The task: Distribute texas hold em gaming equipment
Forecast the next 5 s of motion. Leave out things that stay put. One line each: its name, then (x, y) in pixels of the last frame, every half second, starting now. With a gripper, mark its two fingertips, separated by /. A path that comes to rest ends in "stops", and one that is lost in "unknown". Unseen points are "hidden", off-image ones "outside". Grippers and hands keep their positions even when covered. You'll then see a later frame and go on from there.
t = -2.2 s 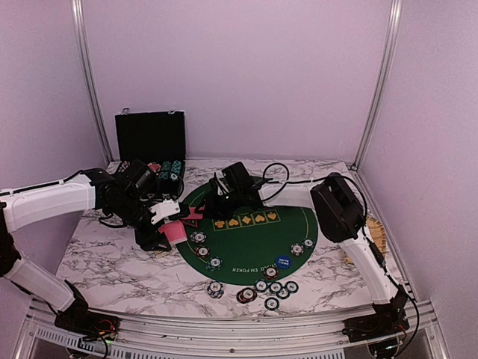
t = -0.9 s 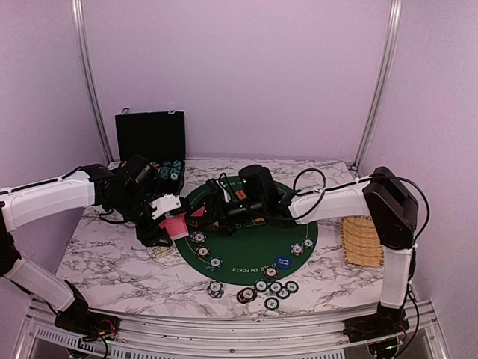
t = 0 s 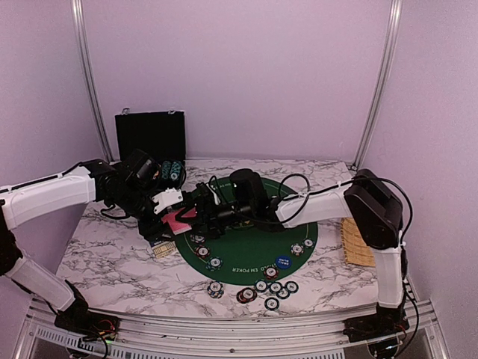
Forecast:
red-backed playing card: (176, 221) (177, 221) (177, 221) (178, 221) (181, 221) (184, 220) (193, 212) (227, 193) (257, 179) stops
robot's right gripper: (176, 219)/(188, 232) (167, 222)/(178, 235) (169, 223)/(180, 234) (177, 221)/(187, 230) (185, 217)/(192, 224) (189, 216)/(193, 221) (195, 216)/(195, 217) (230, 190)/(230, 190) (265, 178)/(265, 178) (261, 177)/(261, 177) (263, 180)/(265, 181)

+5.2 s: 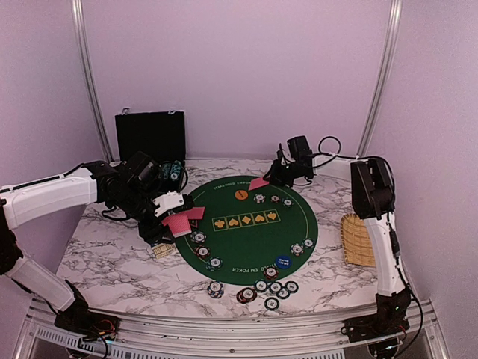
red-backed playing card: (177, 222) (177, 222) (178, 222) (179, 220) (179, 220) (179, 220) (179, 220) (179, 220) (181, 220) (186, 218) (206, 224)
robot's right gripper: (265, 179)/(268, 181) (267, 174)/(281, 180) (245, 175)/(261, 186) (205, 213)/(218, 226) (188, 222)/(199, 236) (180, 221)/(191, 235) (170, 221)/(181, 235) (170, 223)/(179, 236) (181, 219)/(188, 229) (189, 216)/(194, 223) (199, 214)/(200, 215)

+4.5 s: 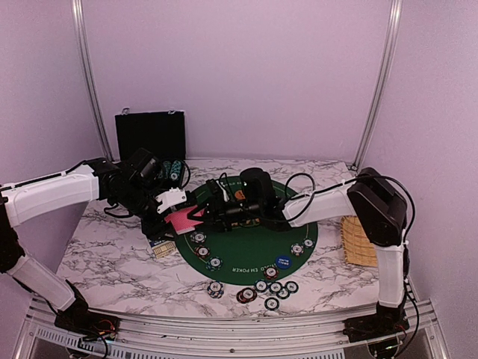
red-backed playing card: (186, 218) (207, 224) (229, 230) (247, 242) (258, 248) (265, 252) stops
robot's right gripper: (189, 216)/(194, 223) (199, 214)/(200, 215) (224, 218)/(224, 218) (251, 238)/(251, 238) (267, 245)/(267, 245) (269, 244)/(276, 246) (266, 227)/(282, 231) (216, 217)/(231, 226) (187, 221)/(200, 233) (177, 221)/(189, 233) (166, 222)/(177, 235)

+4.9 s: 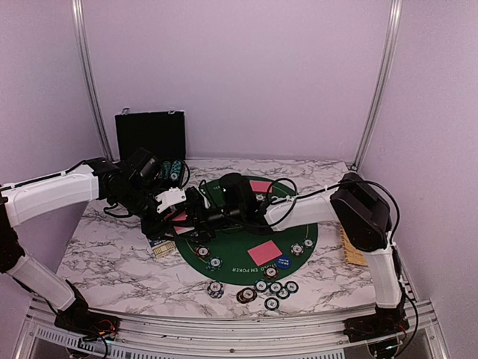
red-backed playing card: (179, 220) (179, 220) (184, 219) (192, 216) (201, 213) (206, 207) (202, 200) (198, 198) (196, 205) (195, 210) (195, 210)
red-backed playing card: hidden hidden hidden (182, 220) (184, 218) (194, 238) stops
robot's right gripper: (167, 222)/(179, 235) (170, 223)/(180, 235) (183, 217)/(191, 225) (193, 212)/(196, 215) (203, 211)/(203, 211) (207, 205)/(207, 205) (197, 197)/(197, 197) (194, 198)/(194, 199) (194, 201)/(198, 203) (196, 201)/(209, 206) (207, 206)/(223, 211)

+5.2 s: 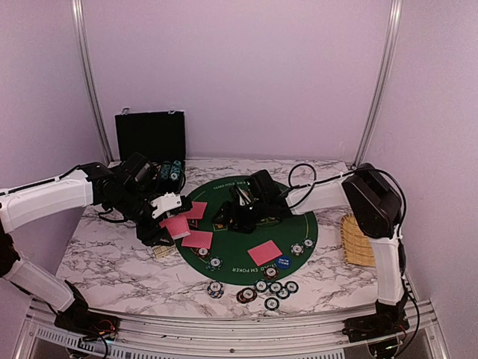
red-backed playing card: (197, 239) (197, 239) (199, 235) (202, 233) (205, 232) (206, 231) (206, 231) (207, 230) (210, 229) (212, 231) (201, 228)
robot's right gripper: (213, 221)/(228, 227) (205, 230)/(214, 237) (205, 235)/(213, 241) (206, 237)/(216, 243) (209, 234)/(220, 241) (211, 233)/(219, 244) (208, 233)/(213, 244) (212, 235)/(214, 239) (213, 234)/(213, 234) (220, 245)/(220, 245) (208, 234)/(208, 234)

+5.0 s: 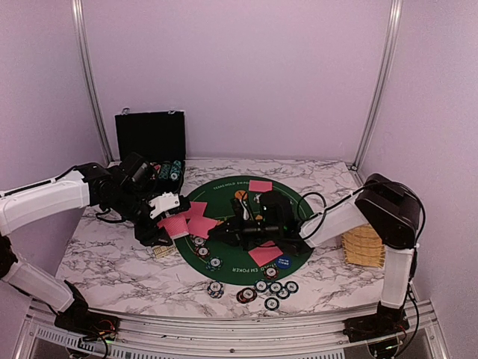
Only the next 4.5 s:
red-backed playing card: (202, 227) (171, 253) (153, 272) stops
robot's right gripper: (209, 234)/(209, 234) (177, 259)/(177, 259) (175, 270)/(184, 274) (199, 237)/(212, 246) (181, 221)/(194, 233) (166, 226)/(179, 239) (159, 226)/(172, 239) (172, 224)/(181, 234) (178, 222)/(187, 231) (184, 222)/(188, 226)

